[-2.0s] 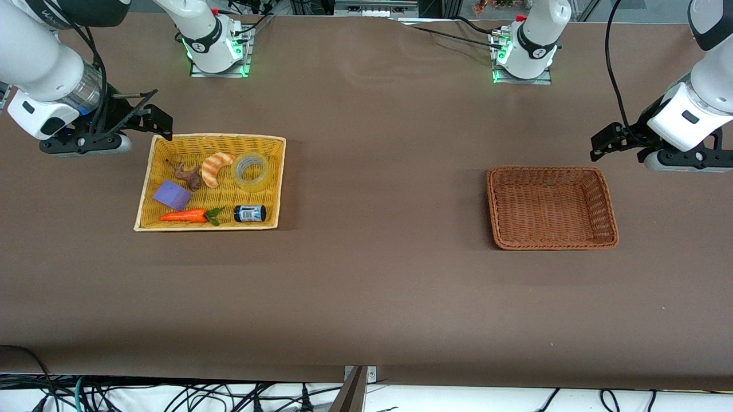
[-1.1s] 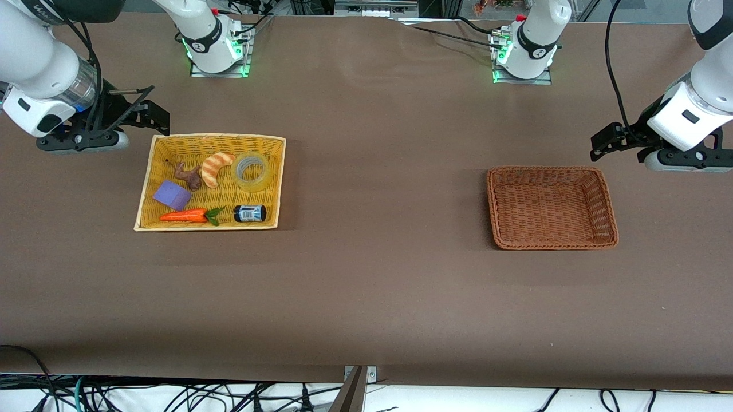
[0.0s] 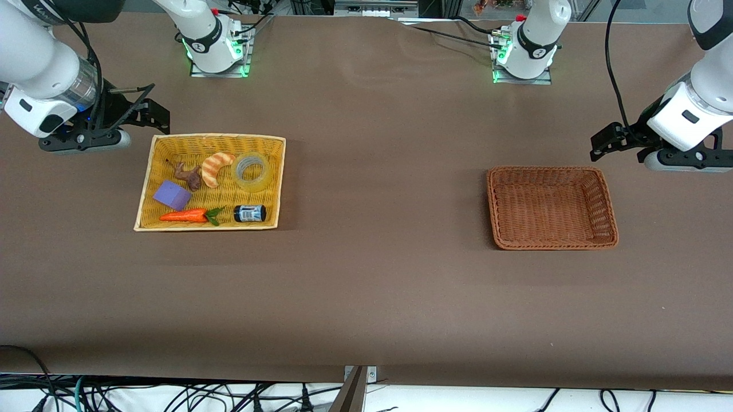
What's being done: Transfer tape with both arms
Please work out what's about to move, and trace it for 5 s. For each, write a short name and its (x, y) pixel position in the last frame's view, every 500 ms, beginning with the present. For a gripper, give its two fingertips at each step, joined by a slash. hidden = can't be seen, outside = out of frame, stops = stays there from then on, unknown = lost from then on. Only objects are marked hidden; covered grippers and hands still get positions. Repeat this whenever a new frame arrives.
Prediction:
yellow tape roll: (252, 172) (252, 172) (252, 172) (252, 172) (254, 171) (255, 175) (285, 175) (347, 172) (401, 170) stops
robot's left gripper: (593, 157)/(637, 158) (593, 157)/(637, 158) (593, 157)/(637, 158) (593, 157)/(637, 158) (593, 157)/(636, 158) (593, 157)/(636, 158) (593, 157)/(636, 158) (593, 157)/(636, 158) (593, 157)/(636, 158) (593, 157)/(636, 158) (562, 138)/(604, 144)
robot's right gripper: (124, 135)/(167, 131) (151, 151)/(190, 145) (215, 183)/(246, 178) (222, 174)/(251, 170) (233, 172)/(246, 169) (234, 179)/(241, 177) (247, 181)/(254, 179) (336, 163)/(343, 163) (382, 166)/(388, 167) (379, 172)/(394, 174) (323, 177)/(356, 183)

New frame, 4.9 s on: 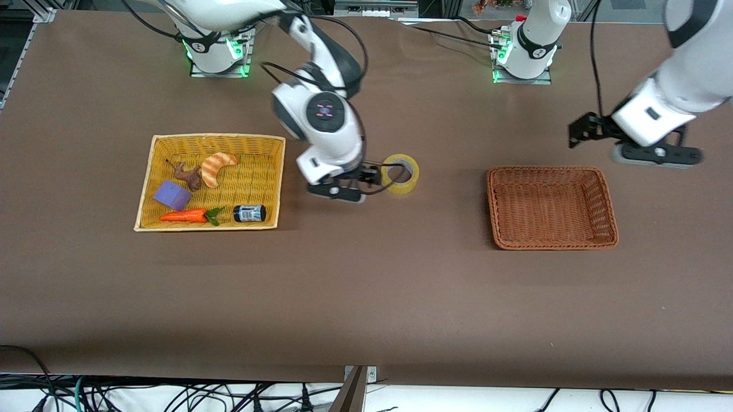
yellow tape roll: (400, 174) (400, 174) (400, 174) (400, 174) (401, 174) (417, 174) (504, 193) (523, 207) stops
robot's left gripper: (572, 144)/(615, 148) (471, 131)/(507, 143) (417, 172)/(447, 185) (400, 175)/(426, 188) (407, 180)/(417, 185) (424, 179)/(431, 182) (522, 194)/(530, 196) (538, 210)/(547, 213) (530, 204)/(563, 213) (579, 184)/(626, 191) (589, 150)/(636, 153)
robot's right gripper: (338, 177)/(370, 183) (192, 160)/(233, 158) (102, 153)/(145, 145) (106, 151)/(148, 142) (105, 151)/(148, 142) (105, 151)/(148, 142) (104, 147)/(147, 141) stops

